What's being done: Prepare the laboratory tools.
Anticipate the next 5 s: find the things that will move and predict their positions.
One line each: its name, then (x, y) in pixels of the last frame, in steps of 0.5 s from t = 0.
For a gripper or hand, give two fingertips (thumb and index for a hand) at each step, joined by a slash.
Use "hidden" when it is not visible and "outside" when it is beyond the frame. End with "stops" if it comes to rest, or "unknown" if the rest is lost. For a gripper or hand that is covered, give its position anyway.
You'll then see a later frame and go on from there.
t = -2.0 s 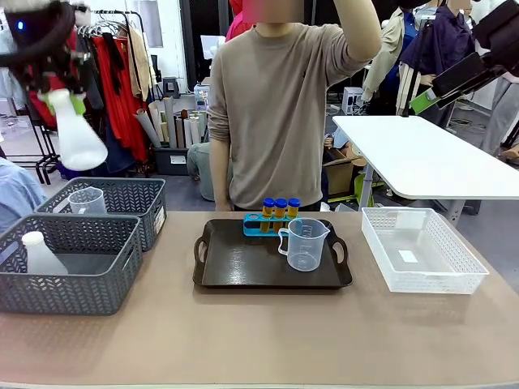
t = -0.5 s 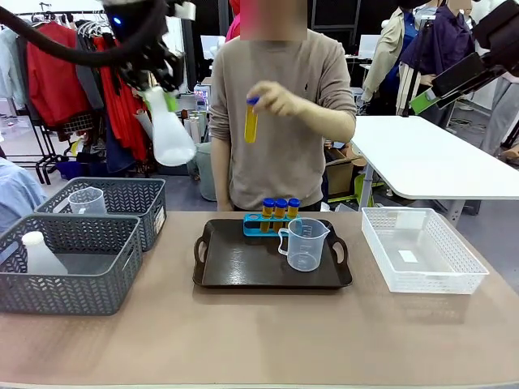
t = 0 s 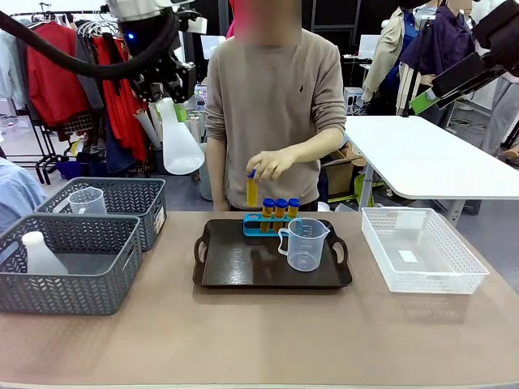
white conical flask: (180, 139) (148, 127) (149, 129) (185, 159) (217, 192) (223, 206) (233, 217) (244, 227) (246, 235) (246, 241) (246, 242)
yellow test tube with blue cap: (252, 189) (254, 215) (254, 216) (254, 216) (254, 216) (254, 216) (254, 216) (254, 216) hidden hidden hidden
hand on the right: (256, 171)/(247, 172) (259, 199)/(249, 201) (308, 154)/(291, 152) (319, 188)/(329, 192) outside outside outside outside outside outside outside
robot's left gripper: (182, 119)/(165, 118) (150, 107)/(132, 106) (151, 109)/(134, 108) (193, 143)/(180, 140) (222, 177)/(211, 174) (230, 194)/(221, 190) (233, 198)/(223, 193) (253, 215)/(244, 209) (253, 224)/(245, 218) (253, 231)/(246, 225) (256, 229)/(245, 219)

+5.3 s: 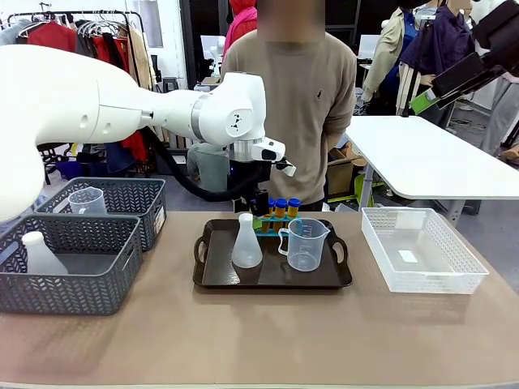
robot's left gripper: (257, 228)/(241, 214) (256, 222)/(239, 208) (257, 223)/(240, 208) (257, 222)/(240, 208) (252, 206)/(234, 193) (235, 155)/(217, 147) (217, 137)/(201, 129) (219, 139)/(203, 131) (213, 117)/(199, 116) (177, 81)/(167, 83) (178, 93)/(173, 90)

